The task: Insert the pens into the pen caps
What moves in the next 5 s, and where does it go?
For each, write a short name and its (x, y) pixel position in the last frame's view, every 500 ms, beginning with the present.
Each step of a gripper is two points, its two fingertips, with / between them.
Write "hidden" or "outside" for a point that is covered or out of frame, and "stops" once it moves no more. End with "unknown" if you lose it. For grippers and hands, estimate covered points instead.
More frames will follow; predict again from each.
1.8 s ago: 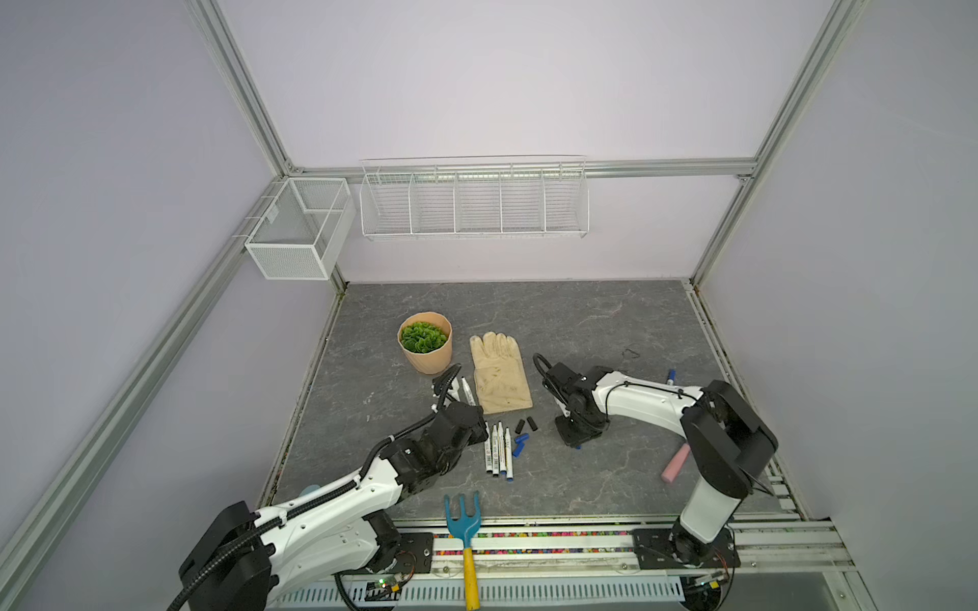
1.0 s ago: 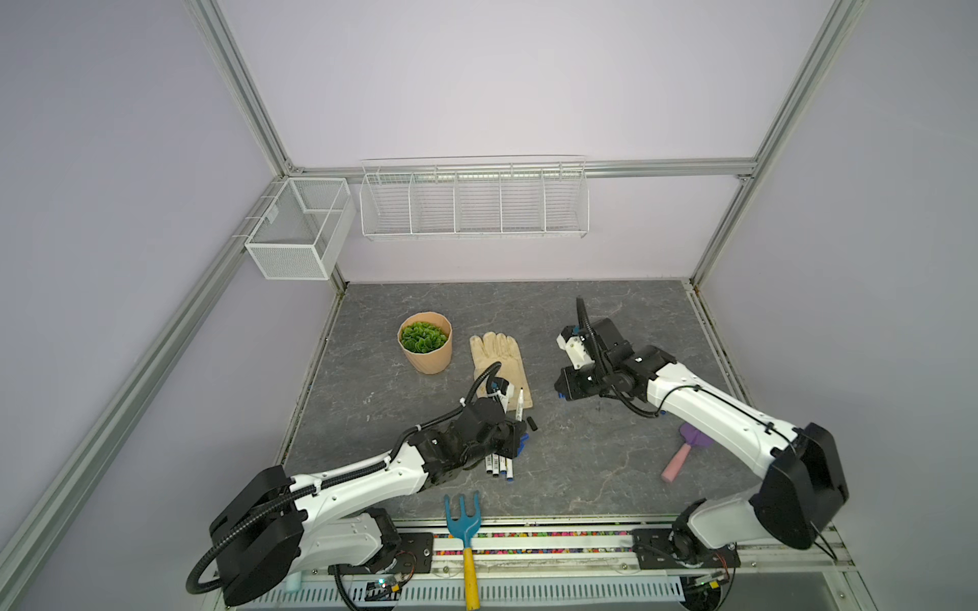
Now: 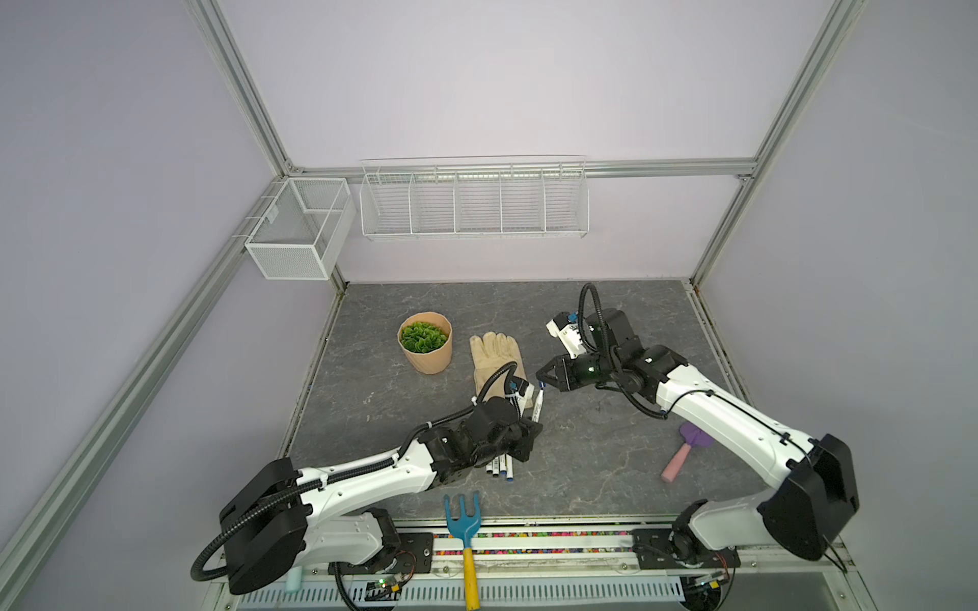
white marker pen: (536, 408) (539, 408) (541, 410) (542, 417) (538, 423) (538, 416) (552, 398) (560, 388) (570, 384) (618, 399) (642, 400)
blue pen cap: (541, 383) (542, 390) (544, 393) (546, 400) (542, 407) (542, 401) (556, 382) (565, 368) (573, 364) hidden hidden
left gripper: (529, 423)/(541, 425) (531, 422)/(543, 424) (535, 423)/(547, 425) (536, 428)/(550, 430) (530, 433)/(543, 435) (530, 424)/(542, 427) (545, 408)/(557, 411) (553, 402)/(565, 405) (556, 397)/(568, 400) (531, 401)/(542, 401) (505, 404)/(517, 404)
right gripper: (538, 376)/(542, 382) (538, 381)/(543, 387) (542, 383)/(547, 389) (543, 391)/(549, 397) (541, 398)/(547, 404) (543, 391)/(547, 398) (552, 378)/(557, 384) (556, 385)/(561, 391) (564, 385)/(569, 393) (613, 390)/(624, 395) (633, 387)/(646, 392)

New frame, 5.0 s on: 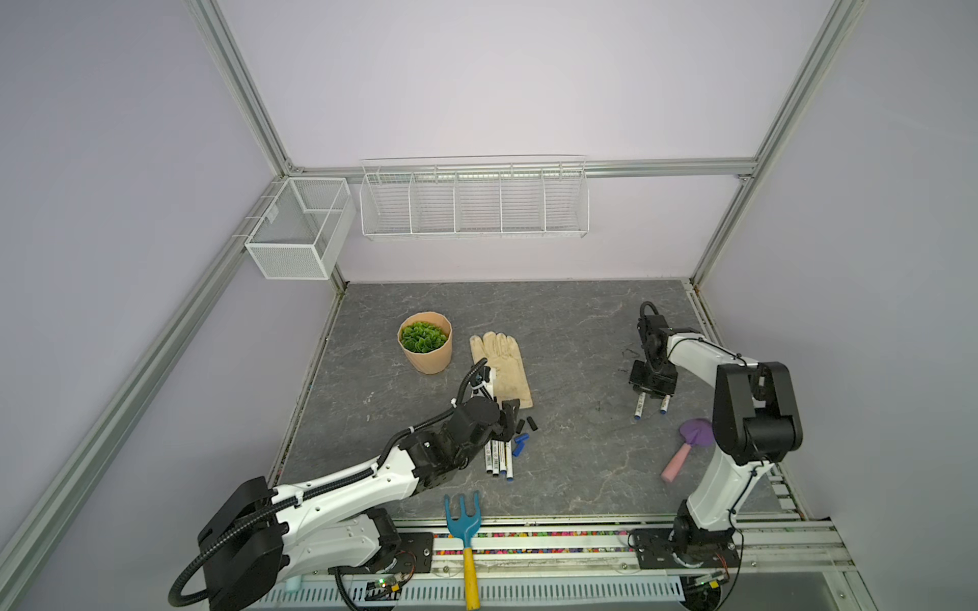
white marker pen: (642, 400) (645, 402) (646, 402) (646, 402) (646, 402) (645, 402) (640, 403) hidden (597, 425) (596, 428) hidden
left gripper: (506, 402)/(518, 402) (489, 434)/(498, 432) (491, 443)/(501, 439) (534, 424)/(545, 420) (568, 412)/(579, 408) (575, 411)/(585, 407) (578, 414)/(588, 410) (593, 422)/(604, 416) (594, 425)/(607, 418) (590, 429)/(602, 425) (591, 434)/(604, 429)
right gripper: (634, 388)/(648, 393) (615, 376)/(625, 383) (625, 377)/(637, 383) (637, 379)/(651, 386) (637, 377)/(651, 385) (636, 376)/(651, 385) (632, 380)/(645, 389) (612, 395)/(622, 403) (606, 399)/(616, 406) (605, 400)/(616, 408) (605, 388)/(614, 399)

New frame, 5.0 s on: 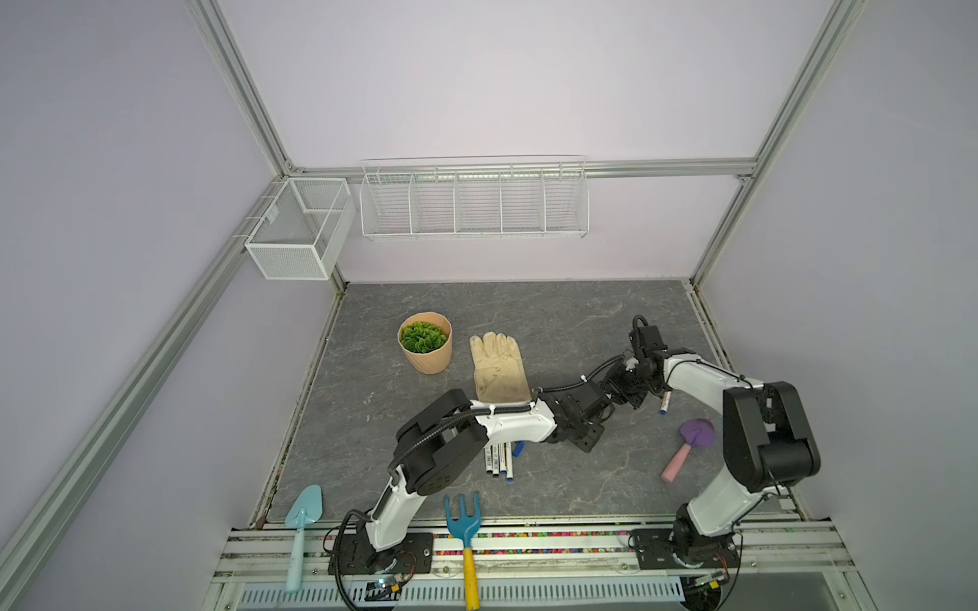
white marker pen: hidden hidden (585, 399) (573, 411) (570, 410) (570, 407) (571, 395) (570, 391) (560, 399) stops
left gripper: (591, 434)/(604, 429) (588, 432)/(601, 426) (576, 414)/(585, 417) (562, 421)/(572, 426) (562, 420)/(572, 425) (562, 417)/(573, 422) (564, 410)/(574, 414) (564, 407)/(575, 411) (551, 414)/(563, 417) stops
right gripper: (605, 388)/(614, 399) (610, 383)/(619, 393) (599, 402)/(607, 410) (592, 404)/(601, 412) (583, 397)/(591, 406) (572, 396)/(578, 403) (572, 396)/(579, 403) (573, 397)/(581, 405) (588, 401)/(596, 407) (587, 399)/(596, 403) (585, 386)/(593, 392)

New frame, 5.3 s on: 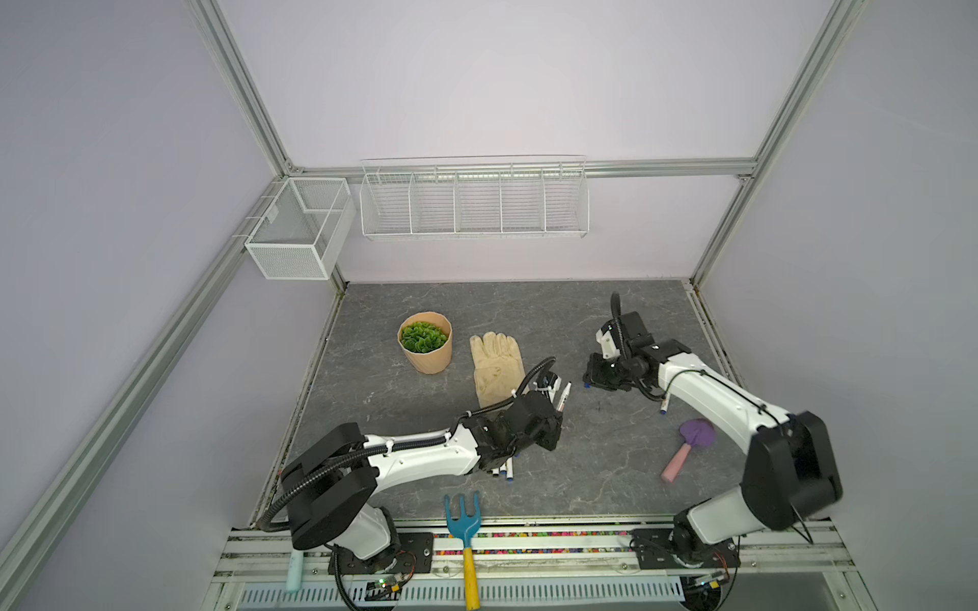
blue pen cap: (588, 385) (580, 370) (577, 371) (575, 370) (575, 373) (571, 382) (571, 387) (572, 391) (574, 391) (576, 391) (587, 383)
left gripper: (553, 411)/(562, 415) (558, 406)/(569, 410) (560, 401)/(571, 405) (561, 396)/(572, 399) (565, 391)/(576, 396) (557, 402)/(567, 407) (555, 409)/(565, 413) (555, 412)/(564, 417) (557, 412)/(566, 418) (559, 412)/(568, 418) (570, 404)/(580, 410)
right gripper: (584, 377)/(591, 385) (577, 363)/(582, 370) (574, 362)/(579, 370) (572, 360)/(578, 368) (575, 362)/(579, 370) (571, 375)/(575, 382) (571, 380)/(575, 388) (572, 383)/(577, 391) (574, 383)/(578, 391) (576, 383)/(580, 391) (584, 375)/(589, 384)

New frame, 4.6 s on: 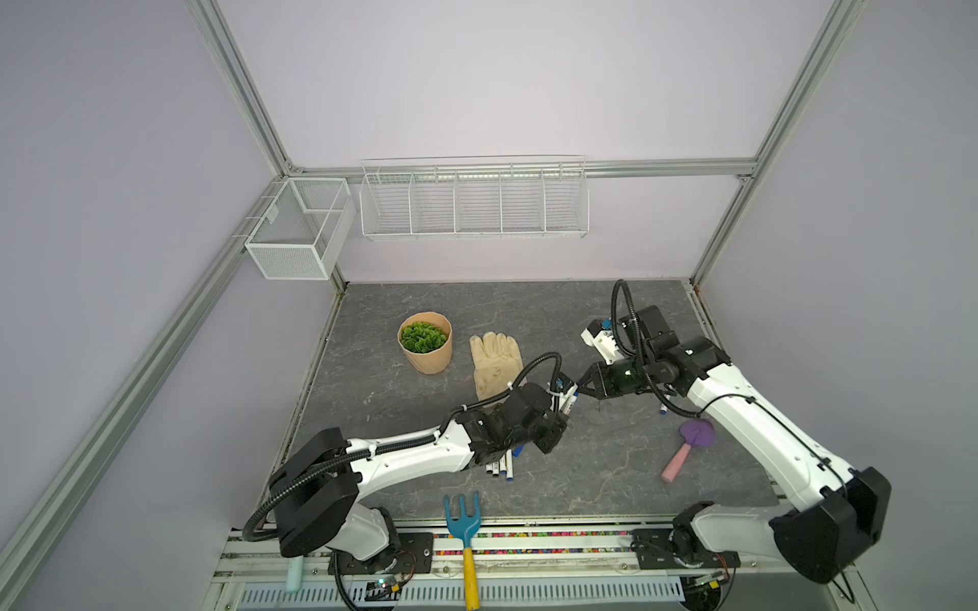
white marker pen: (569, 405) (581, 398) (588, 393) (589, 392) (589, 390) (588, 389) (588, 390) (587, 394) (577, 401) (574, 399) (571, 407)
blue pen cap: (576, 391) (590, 381) hidden hidden hidden hidden hidden (595, 379) (584, 386) (581, 385) (574, 391)
left gripper: (559, 412)/(569, 419) (573, 402)/(583, 408) (580, 396)/(591, 402) (582, 395)/(592, 401) (581, 394)/(592, 400) (581, 392)/(591, 398) (581, 394)/(591, 400) (580, 399)/(590, 404) (571, 406)/(581, 411) stops
right gripper: (576, 383)/(581, 391) (585, 373)/(591, 383) (590, 370)/(596, 380) (590, 372)/(596, 383) (590, 373)/(596, 383) (590, 373)/(596, 383) (589, 369)/(595, 380) (586, 365)/(594, 377) (578, 372)/(585, 383) (576, 373)/(582, 381) (570, 378)/(576, 386)

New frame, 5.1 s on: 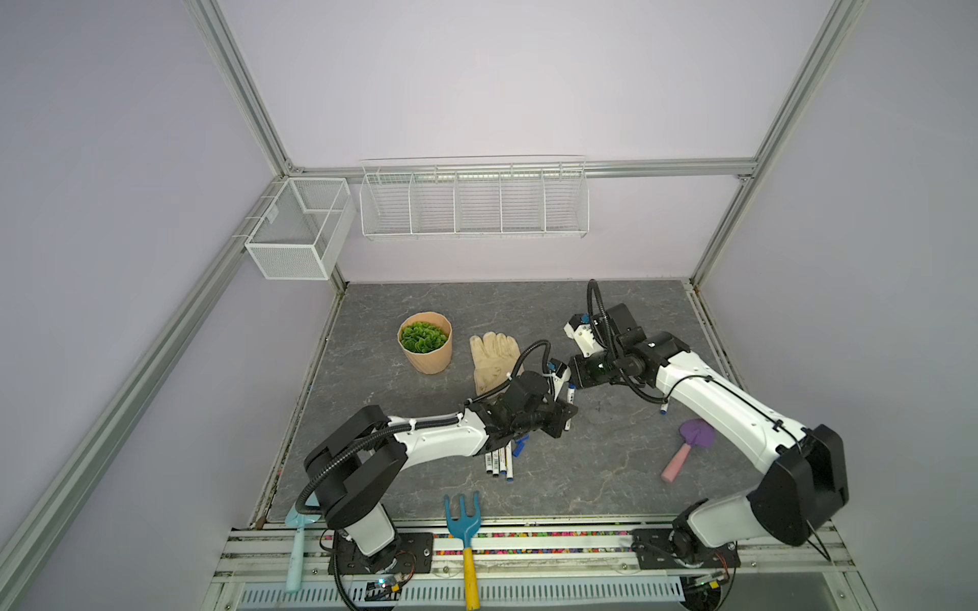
white marker pen: (570, 409) (576, 397) (582, 388) (603, 379) (628, 380) (638, 401) (652, 418) stops
blue pen cap: (572, 393) (582, 380) (588, 373) hidden (633, 367) (642, 380) hidden (665, 405) hidden hidden hidden
left gripper: (565, 405)/(576, 409) (569, 397)/(581, 403) (575, 390)/(587, 396) (598, 373)/(610, 377) (620, 385)/(632, 389) (619, 396)/(630, 403) (602, 394)/(614, 401) (538, 399)/(550, 400) (504, 430)/(513, 428) (488, 450)/(496, 446) (496, 451)/(506, 447)
right gripper: (569, 379)/(575, 388) (576, 369)/(583, 379) (582, 362)/(590, 373) (597, 354)/(603, 363) (627, 351)/(634, 361) (629, 361)/(636, 373) (623, 375)/(629, 384) (605, 382)/(613, 391) (595, 385)/(602, 394) stops

